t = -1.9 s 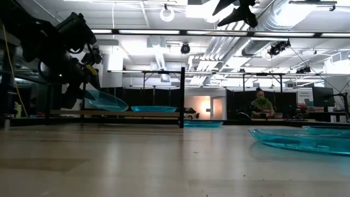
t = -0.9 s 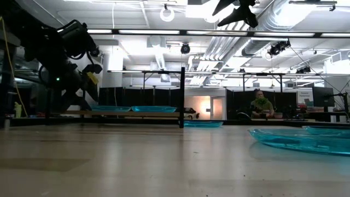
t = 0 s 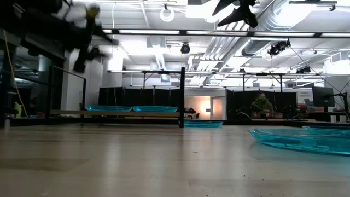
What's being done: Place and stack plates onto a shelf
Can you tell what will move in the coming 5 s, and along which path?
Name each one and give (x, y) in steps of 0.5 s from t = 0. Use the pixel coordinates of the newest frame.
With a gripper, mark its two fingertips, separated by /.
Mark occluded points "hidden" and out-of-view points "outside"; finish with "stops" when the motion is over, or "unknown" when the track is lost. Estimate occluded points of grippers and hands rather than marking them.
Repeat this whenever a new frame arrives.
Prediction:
robot's left gripper: (117, 57)/(119, 46) outside outside outside stops
robot's right gripper: (212, 17)/(218, 26) (209, 8)/(213, 18) (220, 42)/(227, 49) (219, 99)/(228, 103) (215, 121)/(224, 125) (215, 126)/(221, 128) (225, 111)/(225, 111) (232, 90)/(232, 90) (225, 111)/(232, 115) (214, 122)/(224, 125) (222, 129)/(225, 130)

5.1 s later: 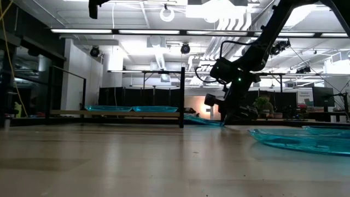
translucent blue plate: (203, 121) (208, 119) (219, 91) (210, 41) (162, 23) (126, 49) (118, 79) (120, 86) (121, 100) (122, 104) (122, 104)
robot's left gripper: outside outside outside outside outside outside outside outside outside outside (138, 48)/(143, 43)
robot's right gripper: (223, 130)/(224, 130) (226, 115)/(226, 115) (233, 80)/(234, 80) (228, 37)/(228, 37) (182, 20)/(182, 20) (143, 41)/(143, 41) (137, 73)/(137, 73) (139, 75)/(139, 75) (139, 74)/(145, 78) (155, 35)/(161, 40) (198, 12)/(203, 15)

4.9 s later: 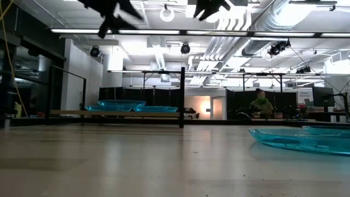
translucent blue plate: (122, 104) (122, 104) (122, 104) (116, 105) (110, 107) stops
translucent blue plate: (312, 141) (312, 141) (312, 141) (312, 141) (312, 141) (312, 141) (312, 141) (312, 141) (312, 141) (302, 123) (274, 88)
robot's left gripper: (139, 30)/(143, 22) (153, 77)/(153, 77) (151, 102)/(151, 102) (139, 105)/(139, 105) (133, 99)/(133, 99) (155, 37)/(155, 37) (146, 17)/(146, 17) (147, 16)/(147, 16) (147, 16)/(147, 16) (146, 21)/(146, 21) (146, 21)/(146, 21)
robot's right gripper: (193, 18)/(198, 21) (210, 5)/(216, 8) (211, 6)/(216, 9) (212, 7)/(217, 10) (213, 8)/(218, 10) (230, 31)/(235, 35) (300, 81)/(302, 92) (294, 113)/(300, 121) (300, 137)/(305, 143) (308, 143)/(308, 144) (281, 91)/(281, 91)

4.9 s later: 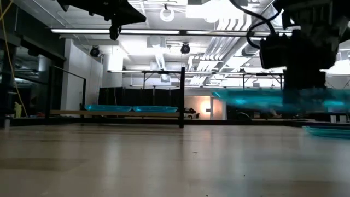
translucent blue plate: (285, 100) (200, 21) (169, 32) (220, 63) (200, 78) (180, 93) (168, 101) (161, 105) (155, 107) stops
robot's left gripper: (146, 21)/(146, 21) outside outside outside outside stops
robot's right gripper: (287, 97)/(287, 97) (221, 47)/(221, 47) (190, 37)/(190, 37) (237, 51)/(237, 51) (224, 85)/(224, 85) (199, 90)/(199, 90) (184, 93)/(184, 93) (184, 92)/(184, 92) (178, 88)/(184, 94) (203, 90)/(211, 93) (278, 92)/(290, 97)

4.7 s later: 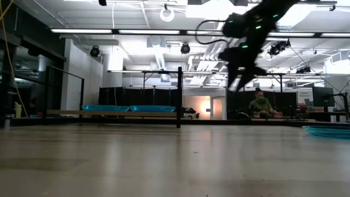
translucent blue plate: (342, 132) (342, 132) (342, 132) (304, 132) (209, 131) (139, 129) stops
robot's left gripper: outside outside outside outside outside outside (128, 3)/(128, 3) (120, 72)/(120, 72) (111, 112)/(116, 106) (107, 129)/(117, 122) (117, 126)/(124, 119)
robot's right gripper: (224, 89)/(232, 92) (315, 95)/(329, 101) (343, 119)/(345, 119) (307, 139)/(307, 139) (198, 141)/(198, 141) (132, 113)/(132, 113) (215, 83)/(215, 83) (232, 70)/(232, 70) stops

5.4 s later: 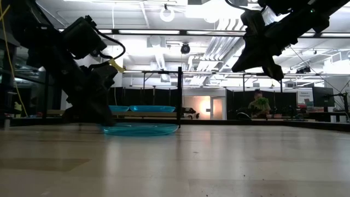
translucent blue plate: (139, 129) (137, 68) (129, 53) (118, 73) (108, 92) (103, 98) (104, 101) (106, 105) stops
robot's left gripper: (114, 128)/(115, 126) (126, 85)/(126, 85) (109, 62)/(109, 62) (90, 78)/(90, 78) (83, 94)/(83, 94) (76, 97)/(76, 97) (82, 96)/(83, 95) (85, 100)/(92, 95) (82, 106)/(91, 100) (116, 64)/(121, 54) outside
robot's right gripper: (233, 71)/(233, 71) (233, 71)/(233, 71) (233, 71)/(233, 71) (233, 71)/(233, 71) (233, 70)/(233, 70) (233, 70)/(233, 70) (233, 70)/(233, 70) (233, 71)/(233, 71) (233, 71)/(233, 71) (230, 68)/(230, 68) (217, 44)/(217, 44)

